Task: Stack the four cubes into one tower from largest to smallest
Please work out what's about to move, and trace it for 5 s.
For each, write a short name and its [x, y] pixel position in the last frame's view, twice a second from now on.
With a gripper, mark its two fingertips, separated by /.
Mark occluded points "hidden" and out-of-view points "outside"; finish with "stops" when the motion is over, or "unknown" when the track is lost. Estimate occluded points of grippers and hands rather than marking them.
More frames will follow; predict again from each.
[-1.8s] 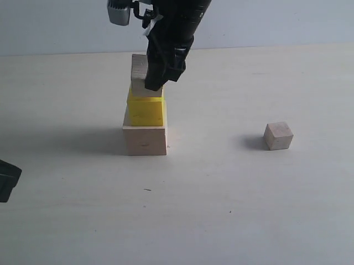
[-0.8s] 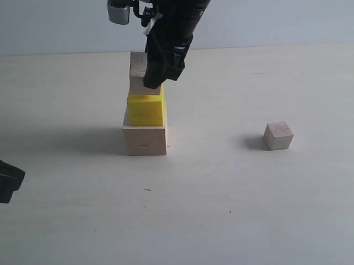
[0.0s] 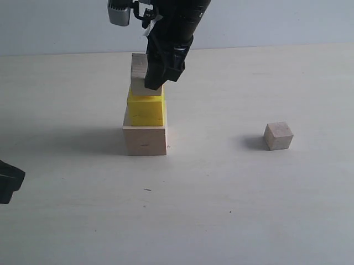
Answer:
robot's right gripper: [149, 88]/[149, 64] [146, 88]/[147, 64] [145, 88]/[146, 64] [147, 88]/[147, 64] [147, 88]/[147, 64] [146, 89]/[147, 64] [146, 89]/[147, 63] [145, 86]/[147, 63] [145, 86]/[147, 63] [145, 75]/[147, 51] [142, 74]/[145, 50]

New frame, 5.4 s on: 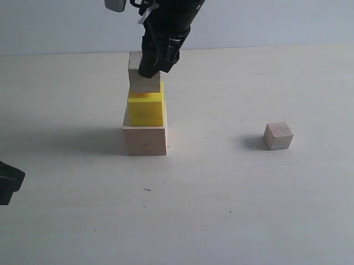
robot's left gripper: [21, 182]/[22, 182] [21, 181]/[22, 182] [21, 181]/[22, 182] [21, 181]/[22, 182] [21, 181]/[22, 182] [21, 181]/[22, 182] [21, 181]/[22, 182] [21, 181]/[22, 182] [21, 181]/[22, 182] [22, 180]/[23, 180] [28, 172]/[28, 172]
robot's right gripper: [143, 76]/[146, 52] [143, 76]/[146, 52] [143, 76]/[146, 52] [142, 76]/[146, 52] [142, 80]/[146, 57] [143, 82]/[147, 59] [141, 84]/[147, 55] [138, 82]/[147, 53] outside outside [285, 103]/[285, 103]

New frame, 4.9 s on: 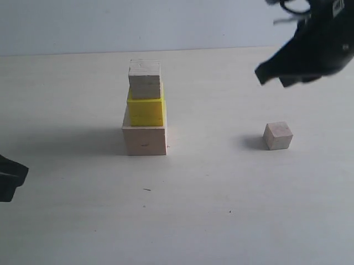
small wooden cube: [278, 136] [278, 136] [278, 136] [278, 136] [278, 136] [278, 136] [278, 136] [278, 136] [277, 136] [266, 113] [247, 67]
robot's left gripper: [24, 178]/[25, 178] [37, 168]/[38, 168] [36, 184]/[37, 184] [26, 203]/[27, 203] [38, 188]/[39, 188] [38, 187]/[39, 188] [41, 190]/[42, 190] [41, 190]/[42, 191] [41, 191]/[42, 191] [41, 191]/[42, 191] [37, 200]/[37, 200]
robot's right gripper: [281, 78]/[281, 78] [284, 113]/[284, 113] [281, 102]/[281, 102] [303, 100]/[303, 100] [274, 113]/[287, 112] [261, 125]/[291, 124] [259, 129]/[288, 127] [259, 137]/[287, 134] [262, 139]/[283, 137] [259, 122]/[279, 118] [233, 65]/[247, 57]

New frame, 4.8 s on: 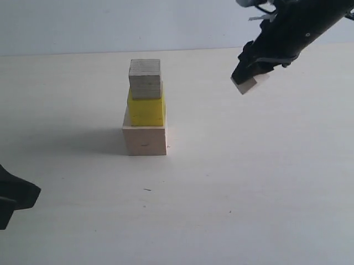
small wooden cube: [249, 78] [242, 50] [204, 26] [176, 10] [162, 3] [261, 0] [316, 1] hidden hidden [353, 14] hidden
robot's left gripper: [38, 197]/[39, 198] [37, 200]/[37, 200] [38, 197]/[39, 198] [42, 191]/[42, 192] [49, 192]/[50, 193] [51, 187]/[52, 188] [57, 172]/[58, 173] [59, 166]/[60, 166] [61, 156]/[62, 156] stops
robot's right gripper: [235, 80]/[250, 73] [226, 50]/[241, 43] outside [170, 10]/outside [144, 11]/outside outside [298, 17]/[323, 22] outside outside [350, 3]/outside outside

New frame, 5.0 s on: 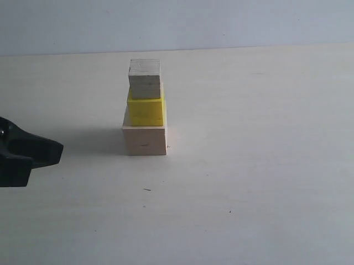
small wooden cube: hidden hidden [161, 20] [154, 25] [147, 33] [142, 41] [143, 44] [143, 46] [144, 44] [144, 35] [145, 26]
robot's right gripper: outside outside [165, 15]/[170, 2] [140, 30]/[143, 15] [140, 39]/[144, 25] [134, 44]/[137, 30] [135, 50]/[138, 36] [135, 50]/[138, 36] [135, 50]/[138, 37] [133, 42]/[137, 30] [134, 29]/[138, 15]

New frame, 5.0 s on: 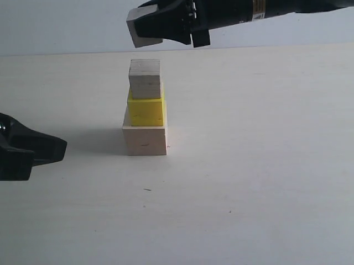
small wooden cube: [145, 26] [145, 42] [146, 49] [142, 53] [141, 53] [143, 53] [143, 53] [143, 54] stops
robot's right gripper: [134, 29]/[138, 15] [136, 46]/[141, 32] [137, 55]/[142, 41] [136, 54]/[141, 40] [133, 55]/[139, 40] [133, 56]/[139, 41] [133, 56]/[139, 41] [134, 57]/[139, 43] [133, 56]/[139, 42] [133, 61]/[140, 42] [132, 60]/[140, 39]

